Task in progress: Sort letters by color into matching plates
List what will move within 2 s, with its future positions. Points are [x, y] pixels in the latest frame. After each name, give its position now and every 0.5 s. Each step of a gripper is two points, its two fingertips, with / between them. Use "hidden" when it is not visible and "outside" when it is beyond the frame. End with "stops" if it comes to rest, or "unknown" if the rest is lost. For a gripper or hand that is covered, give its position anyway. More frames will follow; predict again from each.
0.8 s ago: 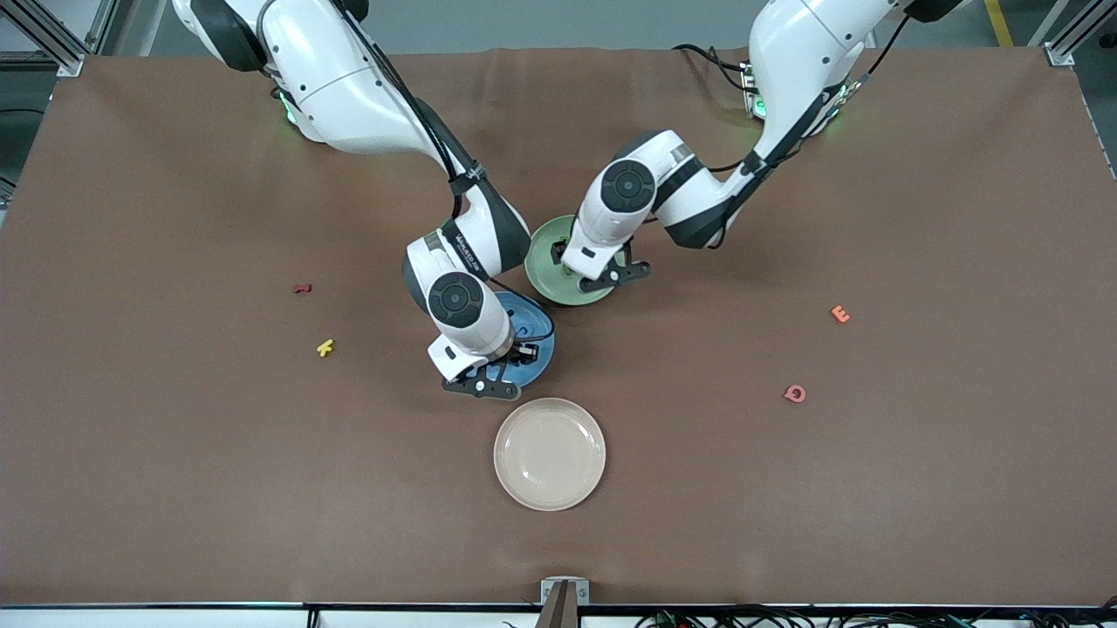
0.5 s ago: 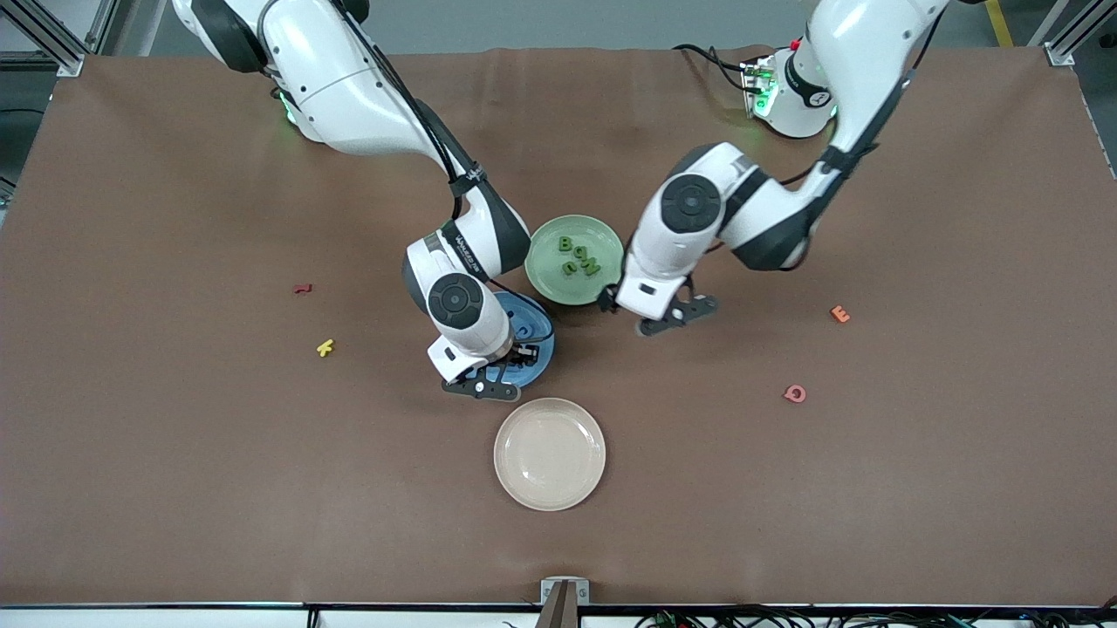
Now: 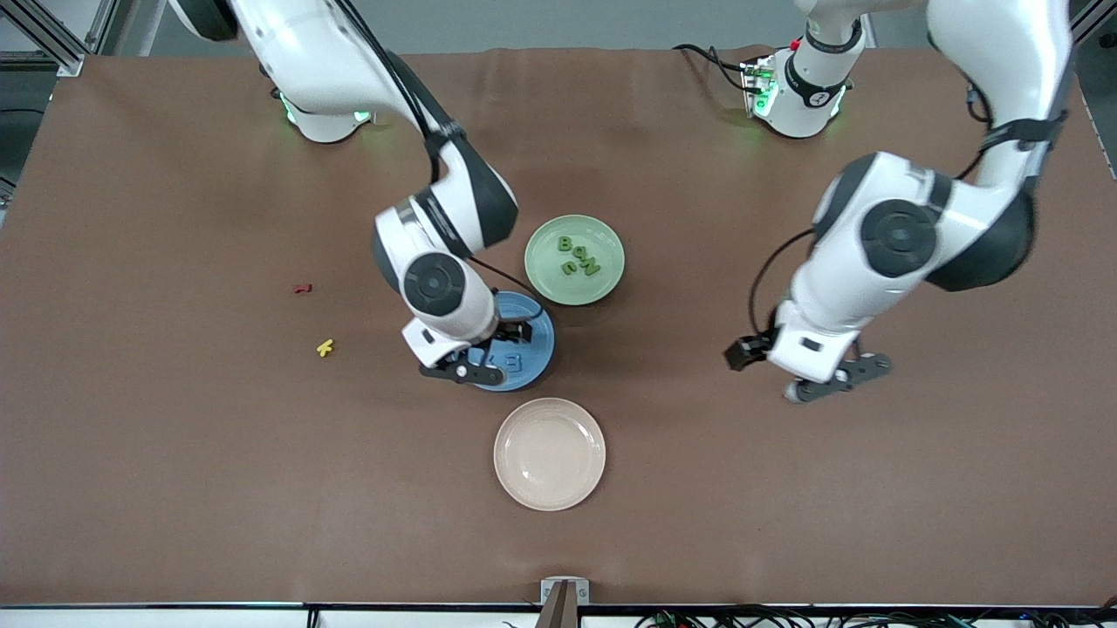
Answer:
robot's left gripper: [741, 365]/[794, 347] [875, 345]/[943, 337] [928, 266]/[1005, 257] [956, 226]/[1031, 219] [928, 205]/[1001, 202]
robot's right gripper: [466, 329]/[515, 335] [321, 260]/[377, 261] [160, 239]/[215, 235] [60, 221]/[132, 217] [46, 230]/[119, 227]

